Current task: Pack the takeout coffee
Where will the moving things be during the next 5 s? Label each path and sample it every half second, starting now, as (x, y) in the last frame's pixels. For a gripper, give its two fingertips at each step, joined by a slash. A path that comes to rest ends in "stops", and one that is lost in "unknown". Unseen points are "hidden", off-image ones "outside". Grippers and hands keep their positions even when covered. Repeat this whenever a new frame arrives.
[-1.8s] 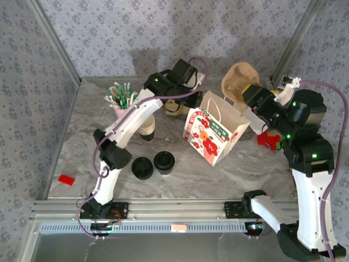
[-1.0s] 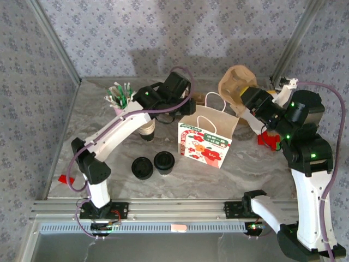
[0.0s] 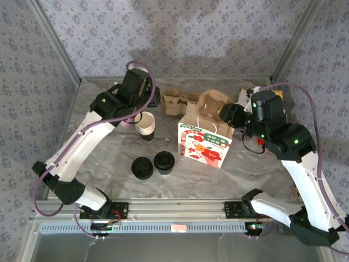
brown pulp cup carrier: (216, 111) (215, 111) (210, 115) (209, 116) (217, 111) (218, 108) (219, 106) (216, 108) (214, 110) (212, 112) (211, 116)
robot's left gripper: (145, 93)/(155, 92) (136, 95)/(145, 94) (136, 98)/(145, 97) stops
robot's right gripper: (222, 111)/(228, 114) (221, 109)/(228, 113) (217, 111)/(224, 115) (216, 112)/(223, 116) (225, 109)/(231, 113) (225, 105)/(231, 110) (226, 103)/(231, 108) (220, 109)/(226, 114) (217, 111)/(223, 114) (217, 115)/(223, 117) (212, 119)/(218, 121)

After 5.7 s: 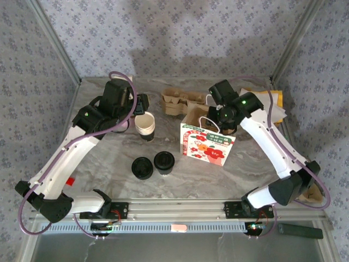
robot's left gripper: (135, 100)/(144, 99) (135, 100)/(145, 99) (160, 89)/(180, 96) (176, 88)/(192, 104) (186, 98)/(196, 115) (191, 101)/(195, 108) (191, 101)/(197, 109) (192, 93)/(202, 108) (203, 93)/(205, 97) (203, 96)/(203, 96) (200, 92)/(200, 92)
robot's right gripper: (210, 122)/(217, 124) (209, 126)/(215, 128) (208, 127)/(215, 128) (210, 128)/(217, 129) (209, 131)/(216, 132) (210, 128)/(217, 129) (212, 128)/(219, 129) (213, 128)/(220, 129) (213, 128)/(220, 129) (218, 126)/(225, 127) (219, 126)/(226, 127)

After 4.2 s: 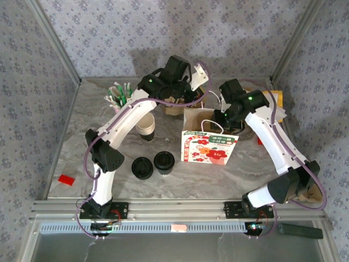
brown pulp cup carrier: (213, 124) (213, 125) (214, 126) (212, 129) (209, 133) (206, 137) (204, 140) hidden hidden hidden (207, 139)
robot's left gripper: (204, 96)/(204, 96) (201, 95)/(201, 95) (201, 92)/(201, 92) (202, 92)/(202, 92) (202, 90)/(202, 90) (200, 90)/(200, 90) (200, 90)/(200, 90) (199, 90)/(199, 90) (197, 92)/(197, 92) (197, 91)/(197, 91) (201, 94)/(201, 94)
robot's right gripper: (214, 127)/(221, 128) (220, 126)/(226, 127) (217, 127)/(224, 128) (212, 131)/(218, 130) (208, 133)/(215, 132) (207, 139)/(213, 137) (206, 143)/(213, 141) (206, 145)/(212, 144) (208, 147)/(214, 146) (207, 148)/(219, 146) (204, 143)/(222, 142)

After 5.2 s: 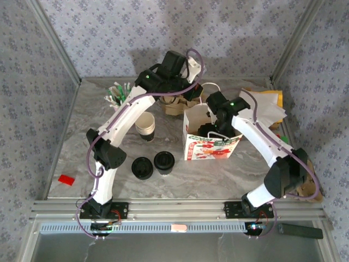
flower-printed paper bag: (211, 132) (211, 130) (212, 132) (213, 133) (213, 133) (213, 133) (213, 133) (216, 130) (207, 129) (210, 131) (220, 134)
robot's left gripper: (201, 91)/(201, 91) (202, 90)/(202, 90) (195, 81)/(207, 88) (175, 66)/(196, 74) (149, 80)/(172, 83) (155, 109)/(176, 108) (170, 118)/(189, 116) (191, 112)/(191, 112) (192, 109)/(192, 109) (184, 109)/(202, 113) (160, 93)/(184, 95)
robot's right gripper: (203, 141)/(222, 139) (203, 131)/(221, 128) (210, 108)/(227, 104) (216, 99)/(232, 96) (216, 96)/(235, 93) (229, 110)/(250, 109) (233, 112)/(253, 112) (233, 109)/(254, 110) (238, 107)/(259, 109) (239, 107)/(260, 109) (236, 107)/(256, 109)

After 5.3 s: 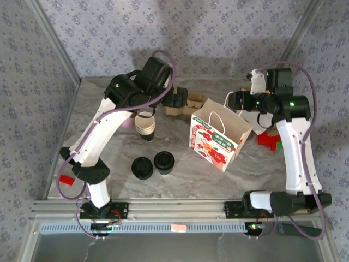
flower-printed paper bag: (220, 134) (217, 135) (225, 129) (231, 124) (231, 124) (230, 124) (215, 125) (207, 125) (203, 124) stops
brown pulp cup carrier: hidden (213, 146) (221, 138) (227, 132) (227, 132) (227, 132) hidden hidden (198, 132) hidden hidden
robot's left gripper: (156, 93)/(180, 96) (158, 104)/(181, 106) (156, 103)/(180, 105) (156, 103)/(179, 105) (146, 100)/(170, 102) (145, 106)/(169, 108) (136, 103)/(160, 103) (129, 105)/(153, 104) (124, 107)/(149, 106) (121, 110)/(145, 109) (110, 118)/(134, 115)
robot's right gripper: (230, 100)/(244, 100) (222, 98)/(222, 98) (239, 92)/(243, 94) (249, 91)/(269, 94) (230, 92)/(247, 93) (211, 109)/(219, 109) (200, 110)/(202, 110) (188, 104)/(189, 104) (180, 107)/(192, 104) (185, 106)/(205, 100) (181, 113)/(198, 103)

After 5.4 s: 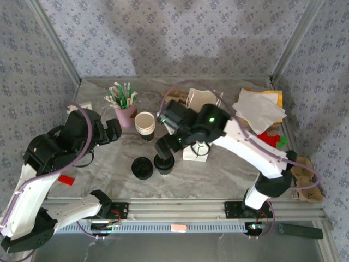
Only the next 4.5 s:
robot's left gripper: (90, 131)/(115, 124) (91, 130)/(117, 125) (92, 130)/(118, 126) (95, 128)/(120, 125) (95, 128)/(120, 125) (96, 128)/(120, 125) (97, 128)/(122, 125) (98, 128)/(123, 125) (100, 127)/(124, 125) (100, 123)/(125, 121)
robot's right gripper: (162, 150)/(179, 138) (153, 165)/(175, 159) (153, 161)/(174, 161) (155, 159)/(174, 160) (155, 162)/(174, 162) (156, 162)/(173, 163) (156, 161)/(175, 162) (158, 160)/(174, 160) (159, 160)/(175, 159) (164, 162)/(179, 158)

